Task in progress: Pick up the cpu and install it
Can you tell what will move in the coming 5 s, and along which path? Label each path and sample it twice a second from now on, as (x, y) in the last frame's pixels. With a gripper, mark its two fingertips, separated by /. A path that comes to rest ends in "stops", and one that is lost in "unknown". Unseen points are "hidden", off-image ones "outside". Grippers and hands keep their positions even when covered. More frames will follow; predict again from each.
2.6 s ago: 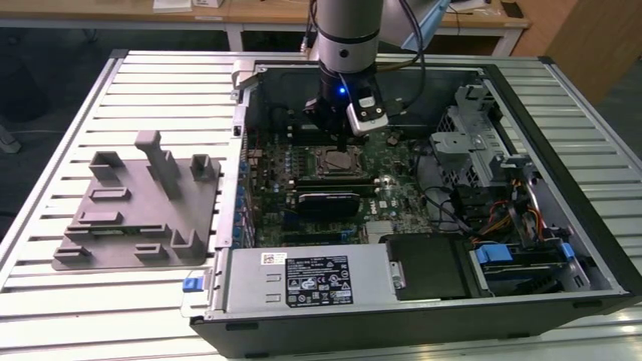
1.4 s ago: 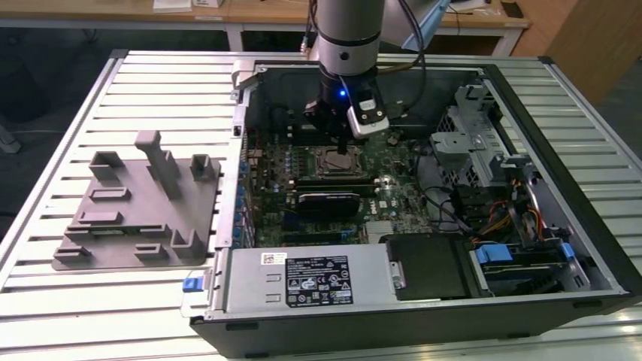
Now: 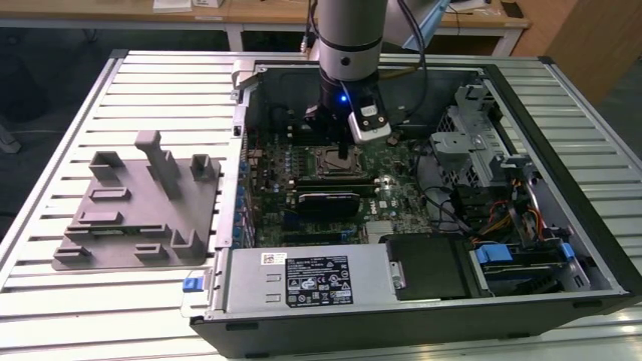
gripper: (343, 159)/(342, 159) (343, 161)/(343, 161) (343, 162)/(343, 162) (343, 164)/(343, 164) (344, 166)/(343, 166) (344, 168)/(344, 168) (344, 170)/(344, 170) (344, 172)/(344, 172) (341, 173)/(341, 173) stops

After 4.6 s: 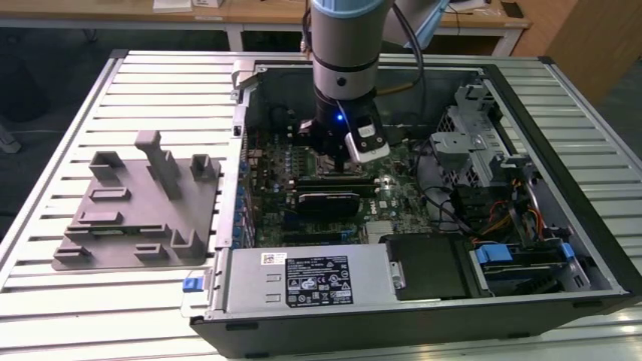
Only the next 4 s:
gripper: (339, 172)/(338, 172) (337, 172)/(337, 172) (337, 173)/(336, 173) (336, 173)/(336, 173) (335, 173)/(335, 173) (332, 174)/(331, 174) (330, 174)/(330, 174) (328, 175)/(328, 175) (325, 176)/(324, 176)

